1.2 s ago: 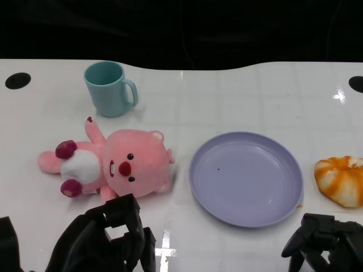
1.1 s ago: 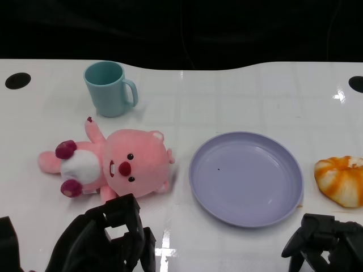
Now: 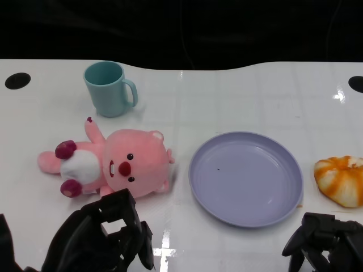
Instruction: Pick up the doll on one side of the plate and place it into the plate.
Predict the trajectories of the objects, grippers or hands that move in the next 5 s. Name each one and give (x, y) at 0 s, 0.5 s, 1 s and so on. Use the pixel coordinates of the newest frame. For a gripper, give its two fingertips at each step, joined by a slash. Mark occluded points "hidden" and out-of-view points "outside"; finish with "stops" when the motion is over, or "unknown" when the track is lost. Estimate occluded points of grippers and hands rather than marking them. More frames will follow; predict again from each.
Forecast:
pink plush doll: (113, 164) (113, 164) (113, 164) (113, 164) (113, 164) (114, 163) (115, 161) (115, 159) (115, 161) (117, 164) (122, 154)
left gripper: (151, 269)/(140, 238) (152, 230)/(141, 199) (130, 201)/(139, 137) (116, 195)/(124, 115) (103, 188)/(117, 112) (103, 182)/(113, 120) (102, 177)/(108, 135) (102, 174)/(108, 137) (104, 178)/(109, 136) (106, 183)/(112, 134) (113, 175)/(117, 119)

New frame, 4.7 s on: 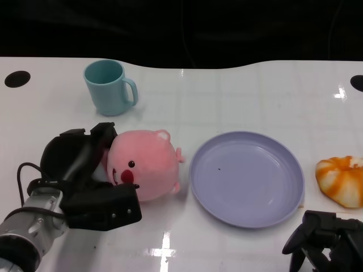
pink plush doll: (117, 165) (125, 146) (170, 147) (215, 148) (246, 150) (247, 162) (239, 165) stops
left gripper: (106, 185)/(113, 133) (117, 168)/(119, 109) (158, 167)/(164, 109) (199, 166)/(209, 109) (229, 166)/(241, 112) (234, 175)/(248, 124) (231, 179)/(252, 107) (220, 185)/(237, 109) (208, 191)/(222, 112) (195, 191)/(206, 127) (175, 194)/(174, 165)
right gripper: (293, 271)/(283, 253) (293, 271)/(283, 253) (291, 271)/(280, 256) (288, 271)/(277, 258) (286, 271)/(275, 259) (286, 271)/(275, 259) (286, 271)/(275, 259) (287, 271)/(275, 258) (289, 271)/(276, 256) stops

